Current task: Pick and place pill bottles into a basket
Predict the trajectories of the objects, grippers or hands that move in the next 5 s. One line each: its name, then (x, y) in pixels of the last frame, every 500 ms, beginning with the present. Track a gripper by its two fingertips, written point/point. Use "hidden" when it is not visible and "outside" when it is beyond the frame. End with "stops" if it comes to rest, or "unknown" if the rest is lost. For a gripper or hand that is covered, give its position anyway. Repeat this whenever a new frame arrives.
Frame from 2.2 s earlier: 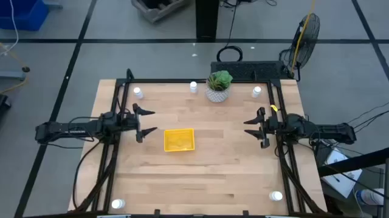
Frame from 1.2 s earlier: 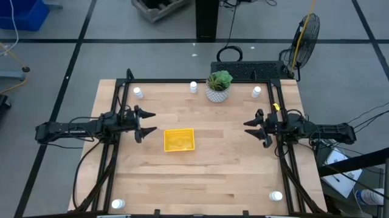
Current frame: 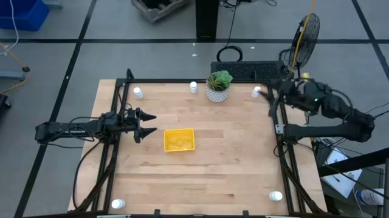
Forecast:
robot's left gripper: (157, 118)/(157, 129) (158, 121)/(157, 133) (158, 126)/(155, 138) (158, 127)/(155, 138) stops
robot's right gripper: (257, 89)/(261, 83) (269, 79)/(275, 74) (262, 76)/(268, 73) (254, 85)/(259, 83) (252, 87)/(261, 84) (252, 94)/(261, 92) (253, 93)/(261, 90) (253, 84)/(261, 81) (253, 77)/(261, 75) (251, 84)/(259, 81) (250, 89)/(257, 87)

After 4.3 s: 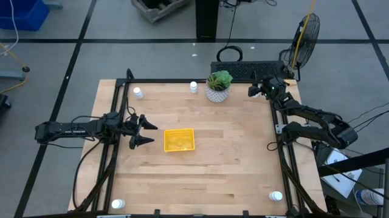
robot's right gripper: (252, 81)/(260, 79) (250, 87)/(258, 85) (250, 89)/(257, 87) (251, 87)/(259, 85) (251, 91)/(260, 88) (252, 91)/(260, 88) (252, 91)/(260, 88) (253, 90)/(261, 88) (252, 92)/(260, 89) stops

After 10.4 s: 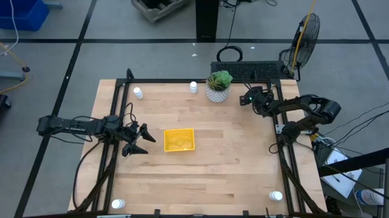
white pill bottle: hidden hidden hidden hidden (230, 88) (221, 93) (211, 99) (202, 104) (200, 110) (198, 117) (197, 121)
robot's left gripper: (156, 142)/(148, 154) (156, 143)/(149, 153) (156, 142)/(148, 154) (156, 142)/(149, 153) (156, 142)/(149, 153) (154, 142)/(144, 154) (156, 124)/(154, 138) (167, 116)/(169, 131) (179, 110)/(181, 125) (187, 109)/(188, 123) (190, 108)/(191, 123)
robot's right gripper: (248, 94)/(257, 93) (250, 93)/(255, 93) (244, 94)/(249, 93) (241, 97)/(244, 95) (228, 92)/(231, 89) (205, 104)/(207, 99) (201, 107)/(203, 103) (202, 108)/(203, 103) (201, 116)/(202, 111) (198, 123)/(199, 117) (198, 125)/(198, 119)

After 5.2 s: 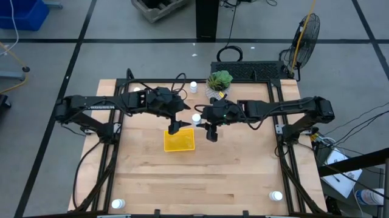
white pill bottle: (196, 121) (196, 122) (196, 122) (196, 122) (196, 122) (195, 122) (192, 125) (190, 130) (190, 136) (188, 134) (186, 135)
robot's left gripper: (191, 109)/(191, 124) (193, 109)/(193, 125) (198, 112)/(198, 128) (197, 112)/(197, 127) (198, 115)/(197, 126) (198, 116)/(198, 123) (193, 117)/(193, 123) (192, 126)/(192, 132) (191, 131)/(191, 138) (189, 129)/(190, 136) (188, 131)/(189, 137)
robot's right gripper: (197, 125)/(198, 119) (196, 125)/(197, 120) (196, 126)/(197, 120) (196, 126)/(197, 120) (196, 126)/(197, 120) (196, 126)/(197, 119) (203, 126)/(204, 115) (210, 123)/(212, 112) stops

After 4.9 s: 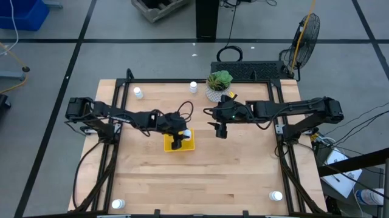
robot's left gripper: (189, 131)/(189, 137) (187, 131)/(188, 137) (188, 132)/(189, 138) (189, 134)/(190, 141) (190, 129)/(190, 139) (182, 106)/(182, 116) (180, 88)/(181, 98) (185, 81)/(187, 90) (189, 73)/(193, 79) (187, 73)/(192, 80) (190, 79)/(195, 85)

